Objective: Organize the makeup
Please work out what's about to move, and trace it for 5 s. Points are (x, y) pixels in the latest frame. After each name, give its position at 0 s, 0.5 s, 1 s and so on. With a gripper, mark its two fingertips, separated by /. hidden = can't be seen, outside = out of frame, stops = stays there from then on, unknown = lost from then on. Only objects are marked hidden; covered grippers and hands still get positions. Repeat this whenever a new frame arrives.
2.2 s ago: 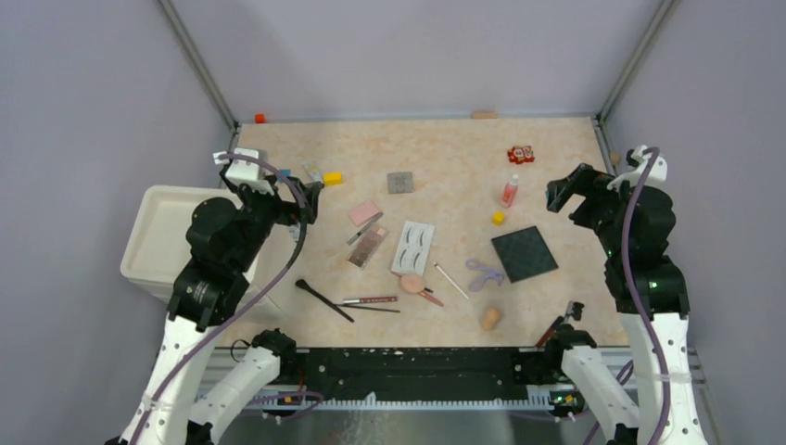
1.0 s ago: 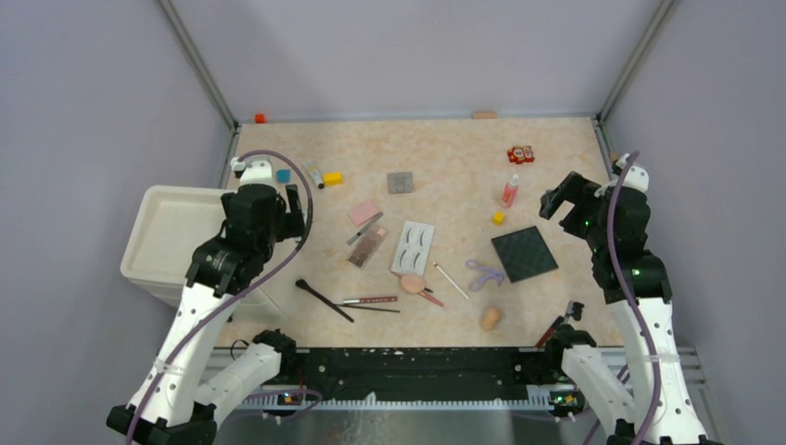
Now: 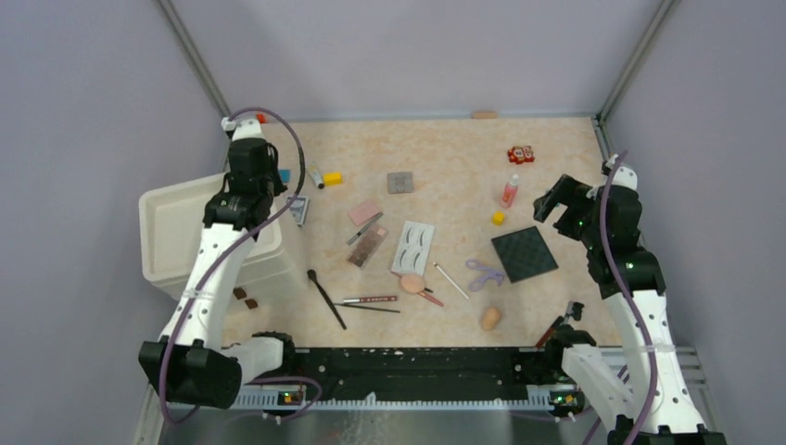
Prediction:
white drawer organizer: (219, 242) (217, 232) (209, 225) (211, 217) stops
white drawer with brown handle: (215, 241) (212, 231) (204, 222) (207, 213) (211, 207) stops
blue patterned card box: (296, 210) (294, 199) (294, 196) stops
robot's left gripper: (263, 180)/(273, 177) (247, 159)/(254, 156) (228, 154)/(234, 149) (210, 146)/(227, 128) (204, 153)/(230, 127) (197, 146)/(228, 119) (213, 213)/(246, 188) (203, 239)/(239, 213) (178, 252)/(213, 223) (166, 259)/(197, 225) (151, 277)/(180, 240)
robot's right gripper: (538, 201)/(574, 215) (537, 203)/(573, 217) (537, 204)/(572, 218) (539, 209)/(573, 224) (539, 209)/(573, 224) (540, 207)/(574, 220) (538, 201)/(573, 214) (523, 199)/(553, 209) (510, 199)/(539, 207) (507, 199)/(536, 206) (499, 202)/(527, 208)

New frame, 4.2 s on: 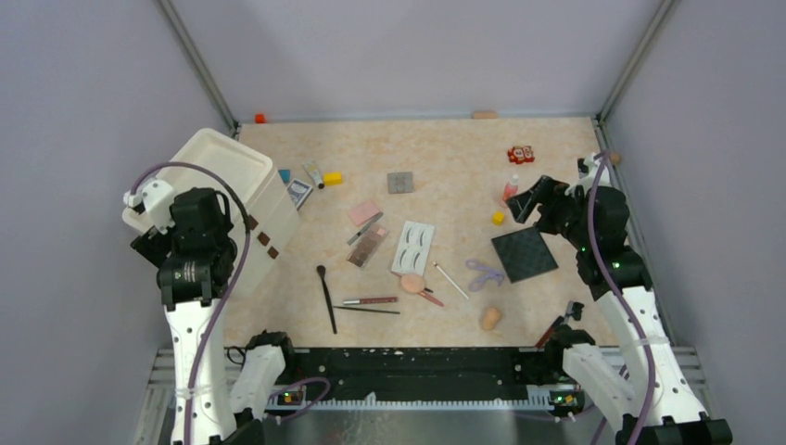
white drawer organizer: (212, 211) (212, 211) (212, 211) (212, 211) (212, 211) (212, 211) (212, 211) (216, 206) (221, 198) stops
white drawer with brown handle: (211, 207) (211, 207) (211, 207) (211, 207) (211, 207) (211, 207) (211, 207) (215, 201) (221, 194) stops
robot's left gripper: (168, 256)/(202, 224) (155, 268)/(186, 232) (157, 281)/(184, 246) (153, 263)/(175, 226) (159, 242)/(171, 224) (163, 244)/(174, 225) (165, 243)/(179, 222) (168, 239)/(179, 222) (174, 223)/(181, 214) (180, 234)/(203, 205) (193, 175)/(220, 148)
robot's right gripper: (509, 199)/(538, 206) (505, 200)/(533, 206) (497, 203)/(525, 208) (496, 203)/(523, 208) (483, 203)/(510, 207) (372, 183)/(398, 175) (324, 183)/(345, 171) (307, 188)/(328, 173) (319, 186)/(340, 170) (346, 160)/(370, 147) (394, 143)/(423, 136)

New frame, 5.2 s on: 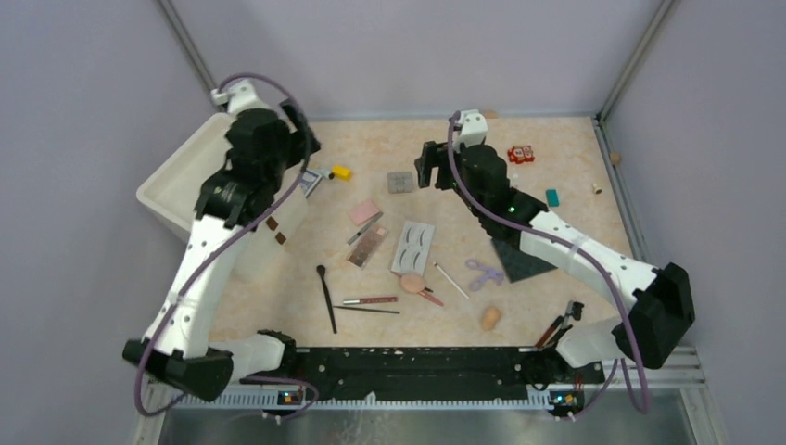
white and yellow cosmetic tube: (319, 171) (319, 171) (319, 171) (319, 171) (319, 171) (319, 171) (326, 172) (353, 176) (391, 190) (421, 207) (420, 209)
yellow block: (341, 172) (342, 173) (342, 173) (343, 173) (343, 173) (343, 173) (348, 175) (372, 181) (407, 193) (437, 204) (437, 205)
small grey square plate: (400, 182) (400, 182) (400, 182) (400, 182) (400, 182) (400, 182) (400, 182) (406, 183) (422, 183) (440, 183) (440, 183)
robot's left gripper: (273, 148)/(307, 130) (323, 127)/(357, 118) (304, 146)/(331, 135) (308, 165)/(330, 156) (310, 170)/(329, 163) (315, 168)/(333, 162) (319, 169)/(331, 165) (356, 172)/(365, 170) (398, 185)/(407, 186) (414, 207)/(430, 210) (383, 196)/(406, 201)
robot's right gripper: (417, 160)/(448, 154) (453, 185)/(484, 181) (457, 200)/(488, 196) (453, 208)/(482, 203) (451, 210)/(479, 205) (449, 213)/(476, 208) (450, 215)/(475, 210) (452, 214)/(477, 209) (456, 216)/(481, 212) (467, 211)/(493, 209) (469, 213)/(495, 211)

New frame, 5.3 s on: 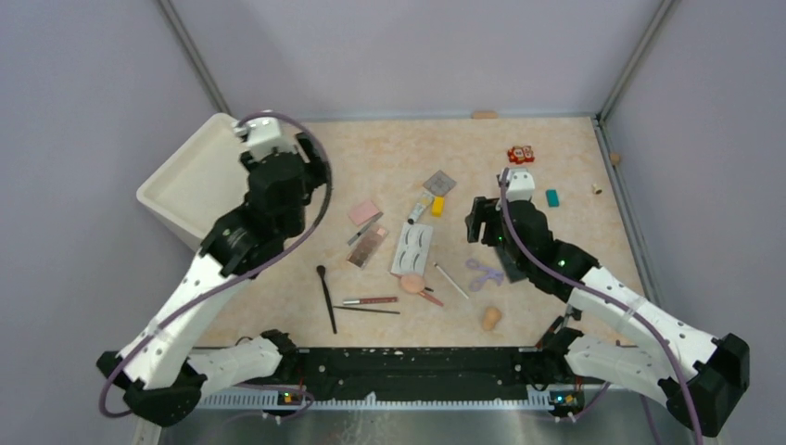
white drawer organizer: (224, 194) (224, 194) (224, 194) (224, 194) (229, 190) (273, 173) (316, 159) (350, 147) (351, 146) (350, 146) (342, 139)
white drawer with brown handle: (224, 191) (224, 191) (224, 191) (224, 190) (228, 187) (273, 169) (316, 155) (350, 143) (351, 143) (351, 143) (344, 136)
blue patterned card box: hidden (306, 183) (306, 183) (306, 183) (309, 181) (343, 165) (379, 154) (411, 145) (413, 145) (413, 145) hidden
robot's left gripper: (287, 162)/(320, 151) (203, 210)/(235, 187) (172, 231)/(199, 204) (162, 236)/(185, 209) (175, 218)/(181, 211) (212, 185)/(217, 182) (270, 144)/(275, 142) (291, 139)/(308, 134) (294, 154)/(320, 150) (282, 172)/(313, 167) (262, 176)/(299, 168)
robot's right gripper: (469, 216)/(495, 214) (457, 222)/(482, 218) (457, 222)/(482, 217) (457, 224)/(482, 219) (456, 225)/(482, 219) (458, 223)/(483, 218) (464, 221)/(489, 217) (466, 225)/(492, 221) (442, 223)/(466, 219) (389, 173)/(410, 170) (372, 147)/(392, 144)

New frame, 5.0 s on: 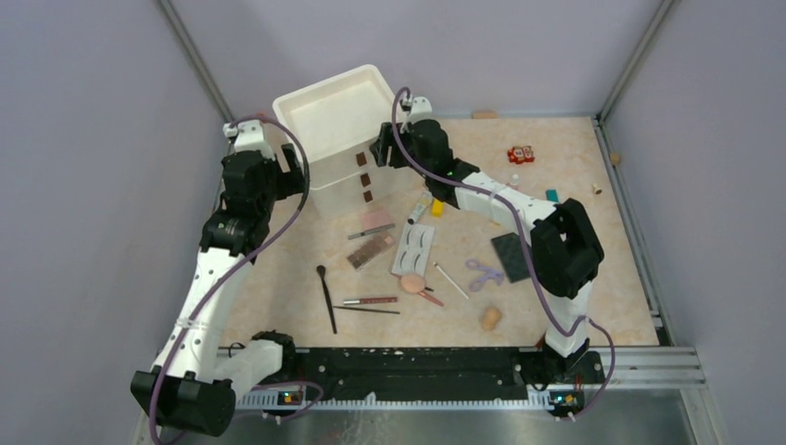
white drawer with brown handle: (344, 135) (344, 135) (343, 134) (343, 134) (344, 134) (356, 155) (366, 169) stops
robot's left gripper: (262, 176)/(299, 168) (257, 192)/(294, 184) (257, 193)/(293, 186) (257, 195)/(293, 188) (257, 195)/(293, 188) (262, 198)/(298, 191) stops
robot's right gripper: (371, 147)/(391, 143) (359, 155)/(377, 149) (355, 166)/(369, 162) (352, 166)/(363, 163) (359, 164)/(359, 164) (372, 186)/(372, 186) (382, 200)/(382, 200) (401, 195)/(415, 190) (427, 201)/(441, 203) (410, 213)/(422, 220) (409, 210)/(421, 217)

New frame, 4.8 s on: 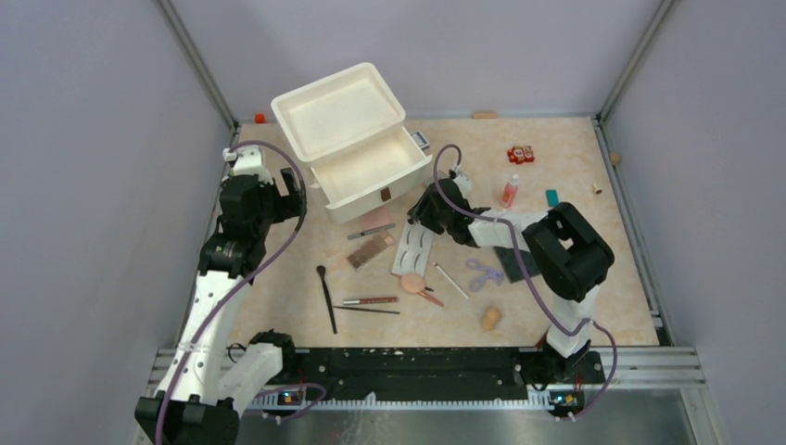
white and yellow cosmetic tube: (419, 210) (418, 208) (426, 210) (432, 192) (431, 148) (401, 158) (375, 170) stops
robot's right gripper: (410, 212)/(422, 219) (412, 209)/(418, 212) (423, 214)/(425, 215) (452, 218)/(453, 219) (442, 164)/(444, 165) (393, 152)/(401, 156) (397, 156)/(402, 157) (381, 185)/(394, 184) (380, 202)/(388, 201) (379, 200)/(387, 199) (382, 196)/(384, 196)

